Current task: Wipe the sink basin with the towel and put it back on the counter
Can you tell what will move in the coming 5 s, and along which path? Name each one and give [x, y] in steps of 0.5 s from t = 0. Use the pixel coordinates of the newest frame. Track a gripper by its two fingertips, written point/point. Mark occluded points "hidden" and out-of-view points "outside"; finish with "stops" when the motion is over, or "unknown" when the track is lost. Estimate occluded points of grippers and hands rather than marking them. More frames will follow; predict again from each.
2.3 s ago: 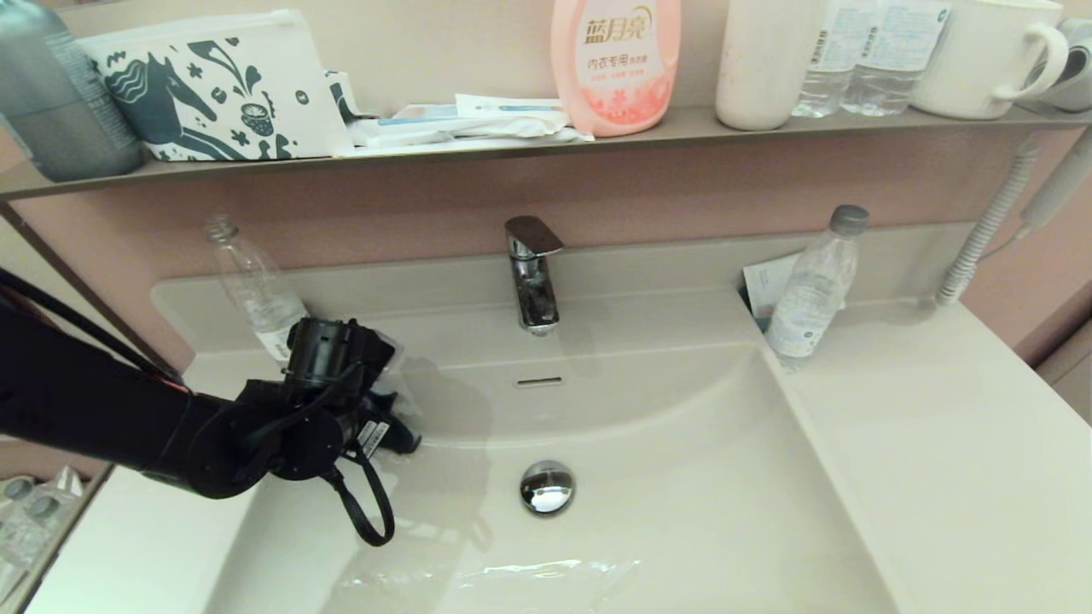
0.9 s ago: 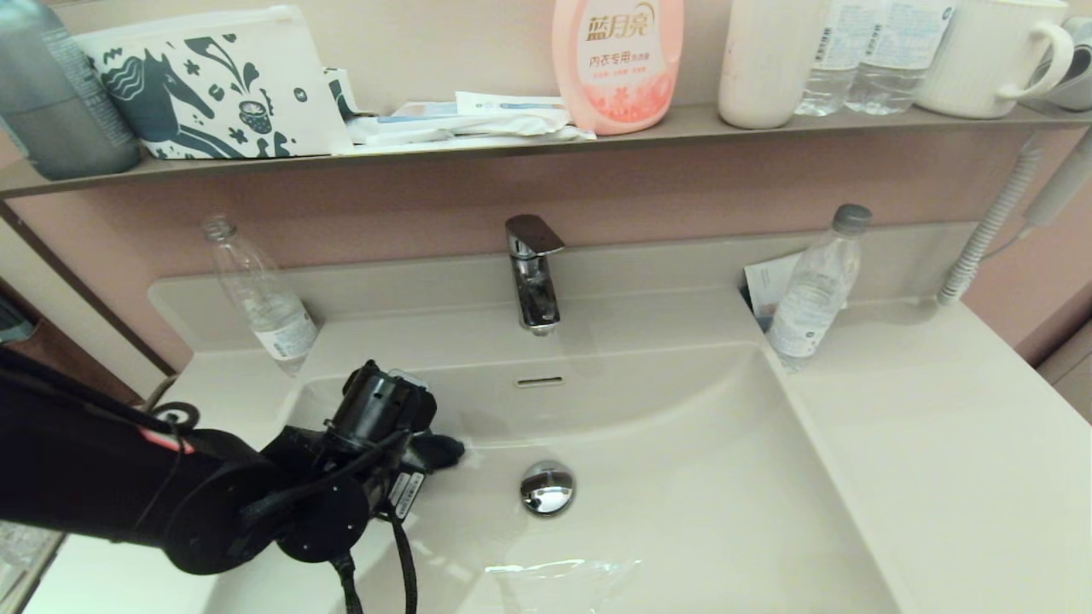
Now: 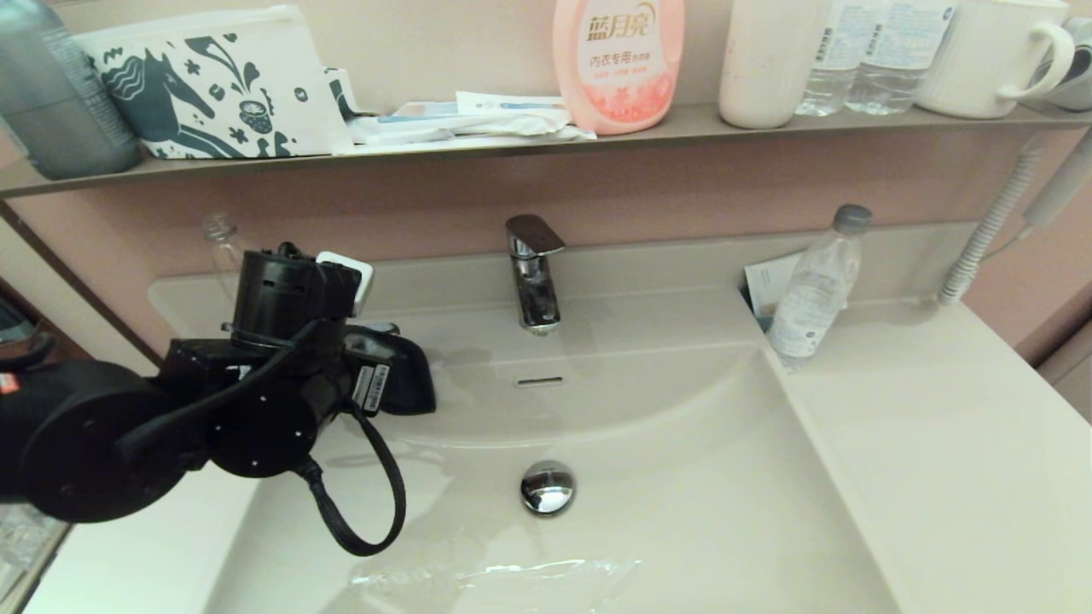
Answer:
dark grey towel: [386, 375] [397, 422] [439, 432] [486, 430] [517, 430] [521, 430] [500, 428] [458, 431] [427, 401] [404, 358] [418, 358]
robot's left gripper: [329, 355]/[334, 356] [333, 419]/[338, 421] [393, 421]/[397, 422] [448, 404]/[452, 405] [489, 388]/[493, 389] [484, 394]/[488, 395] [454, 399]/[458, 400] [405, 408]/[409, 409] [362, 384]/[367, 385] [368, 326]/[372, 327] [409, 333]/[413, 334]

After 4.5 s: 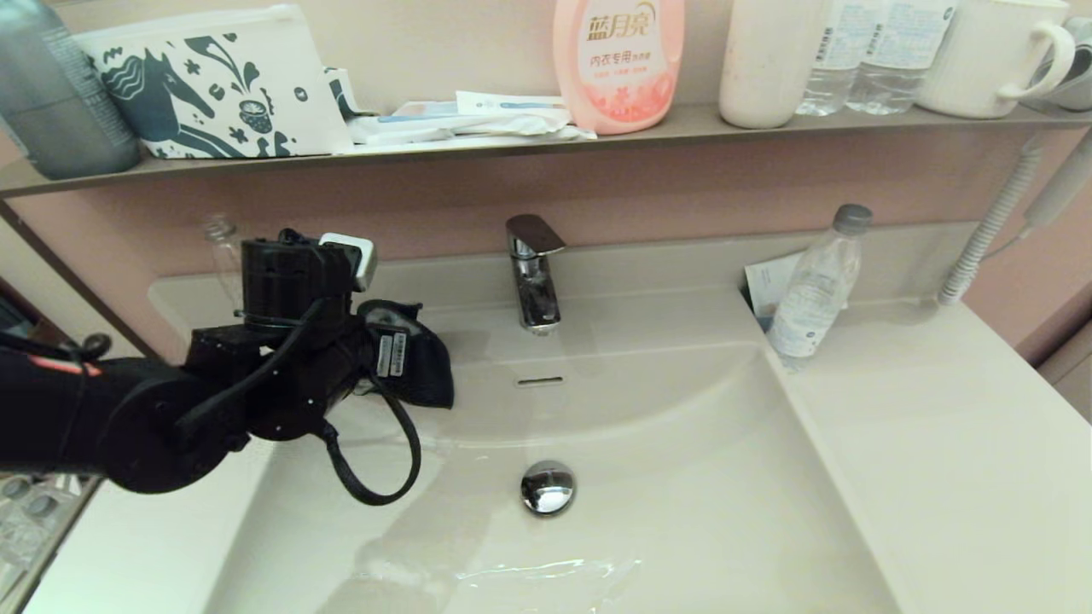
dark grey towel: [403, 358] [417, 358] [455, 355] [476, 354] [452, 355] [411, 356] [409, 356] [438, 356] [426, 361] [388, 369] [273, 398]
robot's left gripper: [365, 328]/[369, 329] [406, 332]/[409, 332] [464, 342]/[468, 342] [484, 341]/[488, 342] [440, 352]/[444, 352] [387, 355]/[391, 355] [399, 348]/[403, 348] [441, 334]/[444, 334] [412, 330]/[416, 331] [338, 344]/[343, 344] [176, 389]/[182, 389]

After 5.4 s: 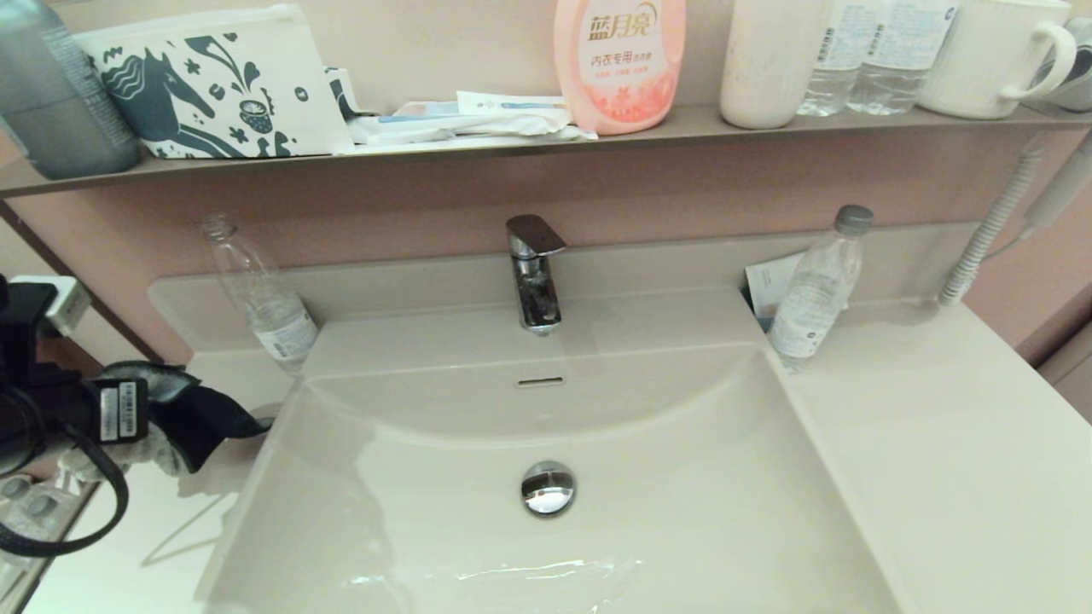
dark grey towel: [181, 421] [203, 435] [224, 434] [232, 407] [237, 386] [220, 400] [180, 462] [134, 536] [164, 549] [208, 496] [235, 435]
robot's left gripper: [115, 402]/[122, 402] [158, 432]/[163, 432] [237, 422]/[241, 422] [253, 392]/[257, 392] [240, 373]/[244, 373] [222, 384]/[226, 383] [187, 441]/[192, 440] [96, 540]/[101, 539] [144, 557]/[149, 557] [228, 476]/[233, 475] [256, 415]/[260, 415]

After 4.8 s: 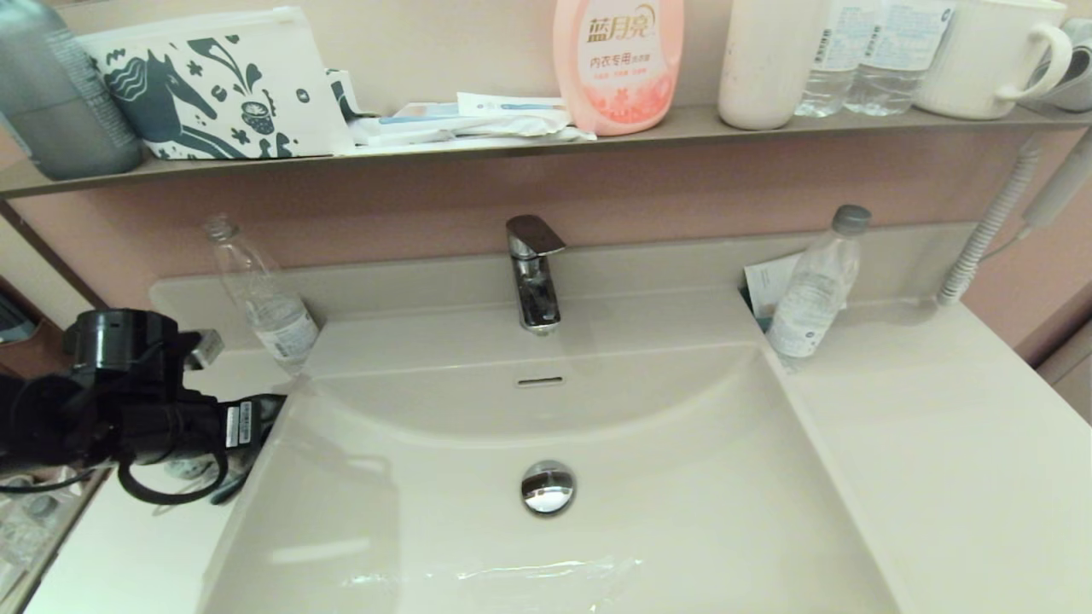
dark grey towel: [232, 445] [238, 421] [215, 425] [154, 462] [92, 532] [97, 598] [122, 600] [133, 599] stops
robot's left gripper: [248, 431]/[253, 431] [253, 401]/[257, 401] [191, 404]/[196, 404] [83, 437]/[91, 437] [10, 510]/[19, 510] outside outside [17, 519]/[131, 507] [218, 442]/[220, 442] [251, 465]/[253, 465] outside

